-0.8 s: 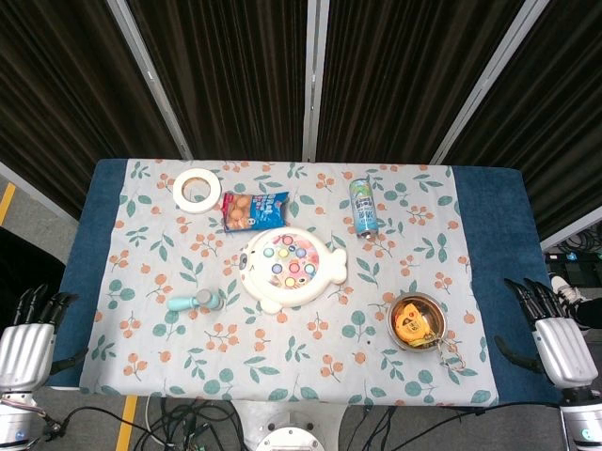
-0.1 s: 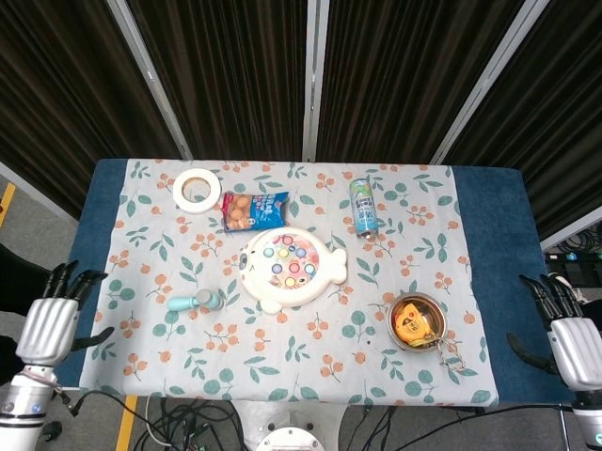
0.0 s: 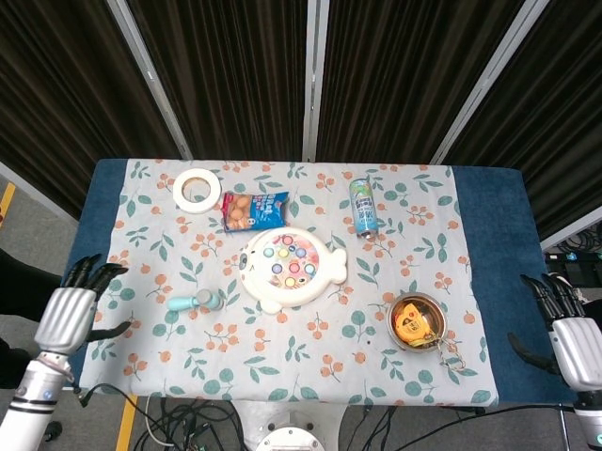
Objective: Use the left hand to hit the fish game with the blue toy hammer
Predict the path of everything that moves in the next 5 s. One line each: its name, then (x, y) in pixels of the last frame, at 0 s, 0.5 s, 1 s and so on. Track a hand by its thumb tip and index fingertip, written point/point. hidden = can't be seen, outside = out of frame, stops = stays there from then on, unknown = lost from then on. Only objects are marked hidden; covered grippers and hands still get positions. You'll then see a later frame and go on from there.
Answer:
blue toy hammer: (198, 301) (198, 301) (198, 301) (198, 301) (198, 301) (198, 301) (198, 301) (198, 299) (196, 292) (217, 268) (251, 256)
left robot hand: (131, 323)/(128, 270) (170, 322)/(171, 276) (193, 319)/(196, 281) (195, 312)/(198, 287) (200, 309)/(202, 287) (200, 307)/(201, 287) (200, 306)/(200, 287) (200, 304)/(199, 286) (199, 298)/(197, 281) (220, 275)/(221, 256) (252, 263)/(258, 244)
right robot hand: (510, 333)/(521, 274) (511, 333)/(522, 276) (511, 334)/(523, 277) (511, 335)/(523, 277) (517, 332)/(527, 275) (522, 330)/(534, 273) (523, 331)/(536, 273) (523, 333)/(537, 275) stops

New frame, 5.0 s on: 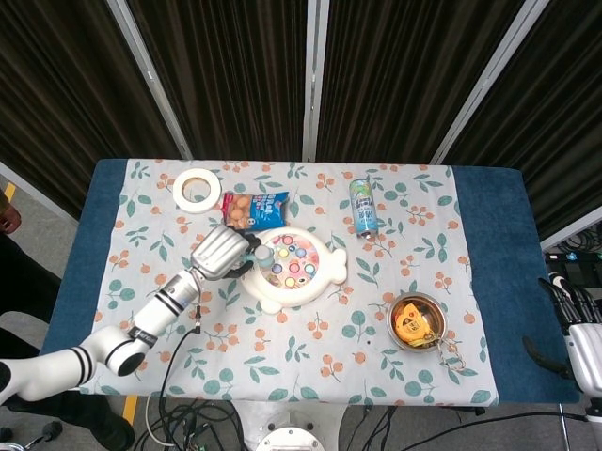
blue toy hammer: (251, 256) (261, 259) (274, 261) (283, 260) (293, 258) (297, 261) (268, 249) (214, 258) (211, 265) stops
left robot hand: (252, 263)/(258, 244) (261, 265)/(269, 247) (273, 266)/(283, 249) (282, 266)/(293, 248) (292, 263)/(304, 245) (296, 267)/(308, 248) (269, 255)/(277, 235) (216, 264)/(221, 245) (216, 273)/(219, 252) stops
right robot hand: (525, 336)/(539, 278) (527, 338)/(541, 280) (529, 338)/(544, 280) (533, 339)/(548, 281) (536, 340)/(551, 283) (538, 341)/(554, 285) (536, 340)/(551, 283) (529, 339)/(544, 281) stops

